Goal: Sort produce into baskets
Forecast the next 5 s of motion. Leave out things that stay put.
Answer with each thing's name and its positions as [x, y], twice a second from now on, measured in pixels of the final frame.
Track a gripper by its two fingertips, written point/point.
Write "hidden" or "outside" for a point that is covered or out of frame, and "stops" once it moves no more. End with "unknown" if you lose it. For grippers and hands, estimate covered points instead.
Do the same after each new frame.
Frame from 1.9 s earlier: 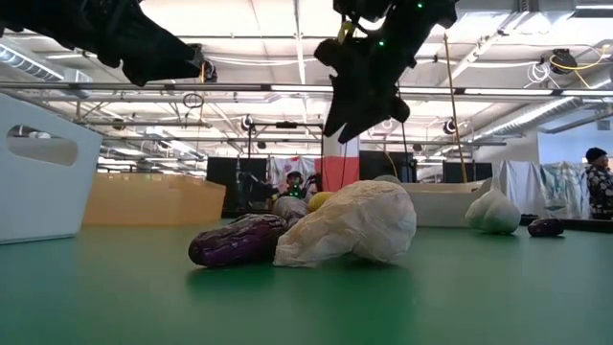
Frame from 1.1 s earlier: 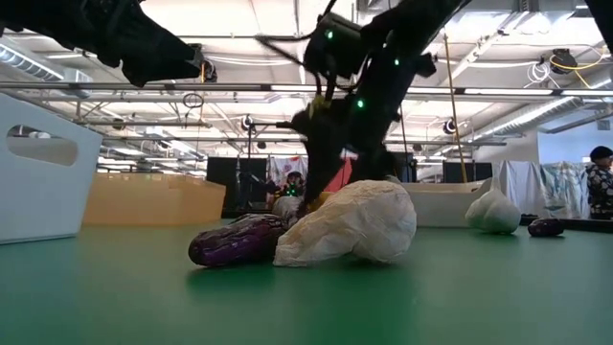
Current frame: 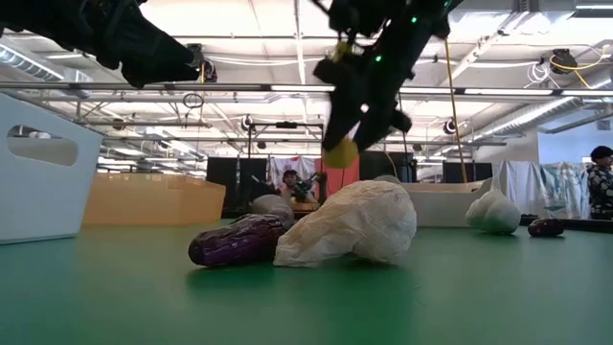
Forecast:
yellow lemon: [340, 152] [397, 149] [406, 182] [409, 184] [413, 188] hidden hidden hidden hidden hidden hidden
robot's left gripper: [200, 74]/[194, 56] [200, 74]/[194, 57] [199, 75]/[194, 58] [199, 77]/[193, 60] [198, 78]/[192, 62] [198, 79]/[192, 62] [191, 94]/[188, 74] [236, 79]/[236, 50] [317, 132]/[322, 118] [340, 189]/[349, 188] [337, 206]/[345, 204]
robot's right gripper: [328, 150]/[347, 158] [386, 152]/[403, 151] [389, 168]/[410, 165] [392, 168]/[413, 165] [403, 176]/[404, 176] [403, 162]/[403, 162] [391, 107]/[391, 107] [394, 94]/[394, 94] [397, 95]/[397, 95] [412, 101]/[412, 101] [414, 103]/[414, 103]

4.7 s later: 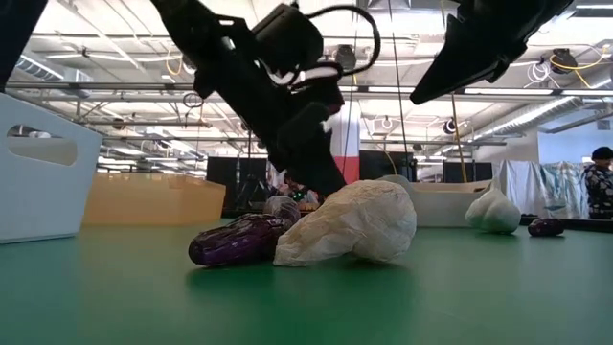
small garlic bulb: hidden hidden hidden [314, 175] [236, 149] [185, 148] hidden hidden hidden hidden hidden
robot's left gripper: [339, 202]/[348, 201] [336, 208]/[342, 207] [339, 207]/[339, 207] [336, 145]/[336, 145] [247, 131]/[247, 131] [191, 151]/[191, 151] [188, 149]/[188, 149] [188, 147]/[190, 149] [250, 124]/[251, 120] [328, 80]/[324, 71] [377, 78]/[371, 58]
robot's right gripper: [413, 103]/[413, 103] [413, 103]/[413, 103] [413, 103]/[413, 103] [414, 104]/[414, 104] [415, 105]/[415, 105] [417, 118]/[417, 118] stops

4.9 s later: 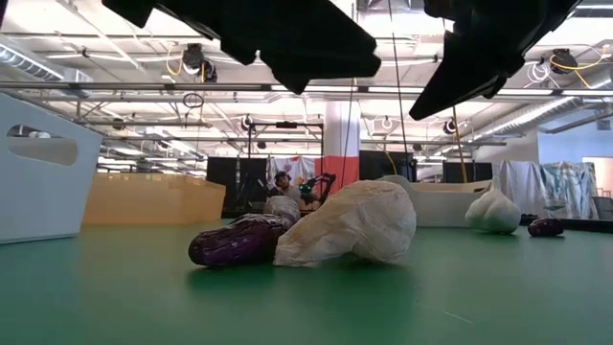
small garlic bulb: hidden hidden hidden hidden hidden hidden [189, 142] [163, 168] hidden hidden hidden
robot's left gripper: [378, 67]/[371, 49] [381, 149]/[377, 140] [373, 192]/[368, 185] [366, 211]/[360, 203] [367, 205]/[366, 204] [329, 118]/[328, 118] [227, 130]/[227, 130] [173, 167]/[173, 167] [173, 173]/[173, 177] [195, 151]/[195, 157] [268, 91]/[264, 86]

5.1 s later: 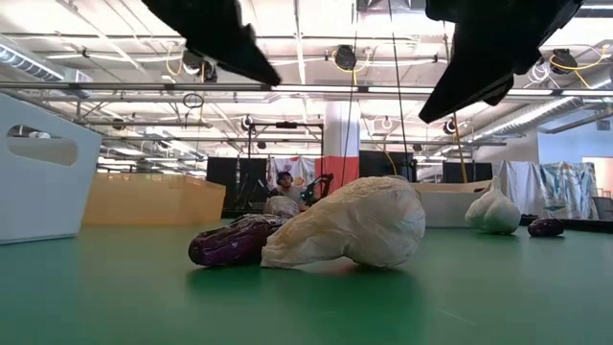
cream garlic bulb: hidden hidden hidden hidden hidden hidden hidden [442, 184] [323, 120] [205, 142] [156, 173]
robot's left gripper: [282, 84]/[278, 79] [411, 89]/[417, 83] [580, 151]/outside outside outside outside [568, 226]/[570, 226] [428, 166]/[428, 166] [289, 113]/[289, 113] [168, 136]/[168, 136] [145, 160]/[144, 163]
robot's right gripper: [423, 120]/[423, 120] [467, 73]/[467, 73] [497, 1]/[497, 1] [491, 3]/[491, 3] [515, 31]/[515, 31] [514, 30]/[514, 30] [507, 28]/[507, 28] [492, 34]/[492, 34] [492, 47]/[492, 47] [483, 62]/[483, 62] [473, 60]/[473, 60]

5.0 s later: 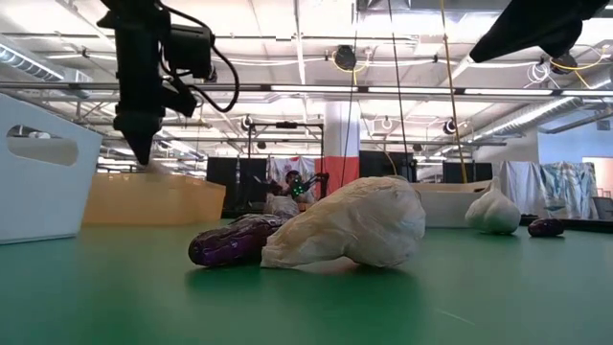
robot's left gripper: [145, 160]/[144, 163] [159, 159]/[157, 163] [214, 138]/[212, 140] [315, 88]/[316, 86] [367, 114]/[372, 109] [434, 126]/[458, 113] [485, 159]/[519, 152] [480, 173]/[512, 166] [492, 168]/[527, 161] [488, 173]/[519, 168] [495, 192]/[527, 189]

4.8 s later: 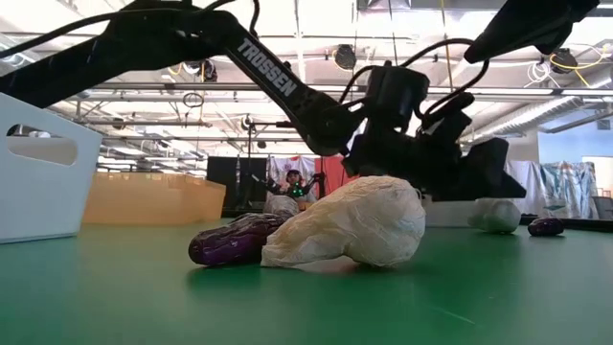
white garlic bulb: [494, 211] [494, 211] [494, 211] [450, 195] [390, 173] [267, 132] [168, 141] [148, 180] hidden hidden hidden
robot's left gripper: [495, 193]/[527, 190] [497, 186]/[528, 182] [507, 185]/[522, 183] [507, 181]/[508, 180] [424, 165]/[424, 165] [295, 128]/[295, 127] [190, 143]/[190, 143] [165, 164]/[168, 168] [201, 150]/[211, 152] [303, 125]/[306, 115] [361, 170]/[370, 166]
robot's right gripper: [467, 62]/[467, 62] [468, 63]/[468, 63] [468, 62]/[468, 62] [468, 61]/[468, 61] [471, 63]/[471, 63] [479, 90]/[479, 90] [453, 81]/[453, 81] [437, 96]/[437, 96] [436, 105]/[436, 105] stops

